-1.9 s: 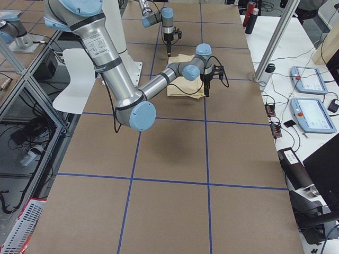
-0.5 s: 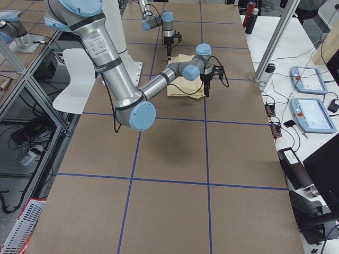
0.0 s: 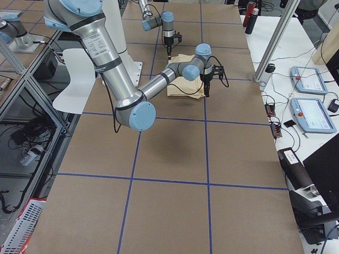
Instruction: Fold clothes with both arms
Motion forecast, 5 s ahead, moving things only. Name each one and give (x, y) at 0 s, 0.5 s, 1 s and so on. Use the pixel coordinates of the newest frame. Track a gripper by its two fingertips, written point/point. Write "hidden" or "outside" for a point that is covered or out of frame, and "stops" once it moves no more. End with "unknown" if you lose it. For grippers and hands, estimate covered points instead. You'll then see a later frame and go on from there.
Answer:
pale yellow shirt: (186, 76) (189, 73) (192, 70) (195, 67) (201, 66) (206, 66) stops
robot's left gripper: (170, 60)/(170, 60) (174, 58)/(174, 58) (189, 53)/(189, 53) (214, 52)/(214, 52) (225, 51)/(225, 51) (221, 40)/(220, 44) (218, 35)/(216, 41) stops
robot's right gripper: (208, 86)/(208, 97) (208, 86)/(207, 96) (208, 86)/(207, 96) (208, 86)/(207, 96) (207, 85)/(206, 95) (204, 78)/(202, 88) (200, 72)/(196, 81) (196, 74)/(193, 80) (193, 76)/(192, 79) (193, 77)/(191, 80) (191, 79)/(191, 79)

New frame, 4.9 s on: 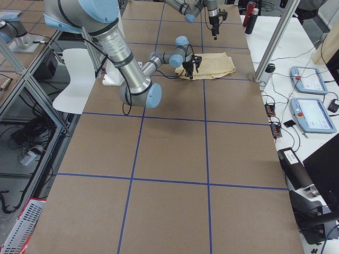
pale yellow shirt: (206, 66) (200, 70) (194, 74) (193, 75) stops
robot's right gripper: (192, 79)/(192, 79) (187, 80)/(187, 81) (176, 81)/(176, 81) (174, 83)/(174, 83) (177, 75)/(176, 82) (178, 73)/(178, 80) (174, 77)/(175, 83) (170, 79)/(172, 84) (169, 81)/(171, 84) stops

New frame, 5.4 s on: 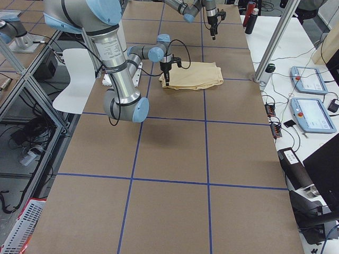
robot's left gripper: (216, 35)/(214, 40) (216, 35)/(214, 40) (213, 34)/(211, 38) (199, 33)/(197, 37) (177, 44)/(177, 48) (167, 53)/(167, 58) (165, 58)/(166, 63) (165, 61)/(165, 66) (165, 63)/(165, 66) stops
robot's right gripper: (167, 86)/(167, 86) (166, 85)/(166, 86) (179, 79)/(179, 86) (187, 81)/(188, 91) (185, 90)/(186, 101) (184, 91)/(186, 102) (185, 91)/(186, 102) (185, 90)/(186, 101) (185, 90)/(186, 101) stops

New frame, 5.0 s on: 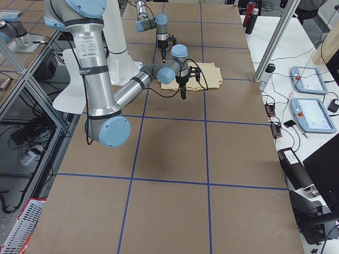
robot's right gripper: (184, 88)/(184, 99) (180, 79)/(177, 89) (180, 77)/(175, 86) (178, 81)/(175, 87) (177, 84)/(175, 89) (176, 86)/(174, 91) (176, 87)/(174, 91) (175, 87)/(174, 91) (176, 88)/(174, 91) (175, 88)/(174, 90) (174, 87)/(174, 88)

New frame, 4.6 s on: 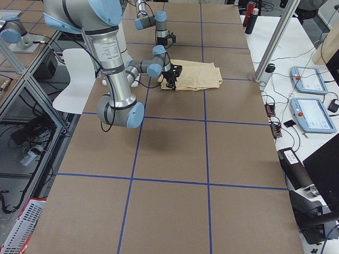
pale yellow shirt: (191, 76) (187, 75) (182, 74) (178, 74) (174, 75) (178, 76) (181, 77) (182, 77) stops
robot's left gripper: (164, 62)/(164, 62) (163, 61)/(163, 61) (160, 57)/(160, 57) (149, 51)/(149, 51) (155, 50)/(155, 50) (171, 50)/(171, 50) (185, 54)/(185, 54) (192, 59)/(192, 59) (195, 61)/(195, 63) (197, 54)/(197, 59) (201, 46)/(198, 51)
robot's right gripper: (175, 89)/(174, 90) (174, 86)/(174, 86) (165, 80)/(165, 81) (154, 77)/(154, 77) (162, 75)/(162, 75) (174, 77)/(174, 77) (182, 80)/(182, 80) (185, 84)/(185, 85) (187, 86)/(187, 87) (190, 76)/(188, 83) (185, 68)/(183, 76)

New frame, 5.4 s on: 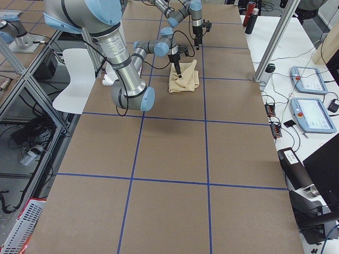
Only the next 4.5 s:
robot's right gripper: (179, 72)/(181, 78) (183, 77)/(184, 79) (192, 79)/(192, 79) (204, 80)/(205, 82) (201, 72)/(205, 78) (189, 65)/(193, 70) (182, 68)/(185, 72) (185, 72)/(188, 73) (195, 75)/(198, 76) (205, 73)/(208, 74)

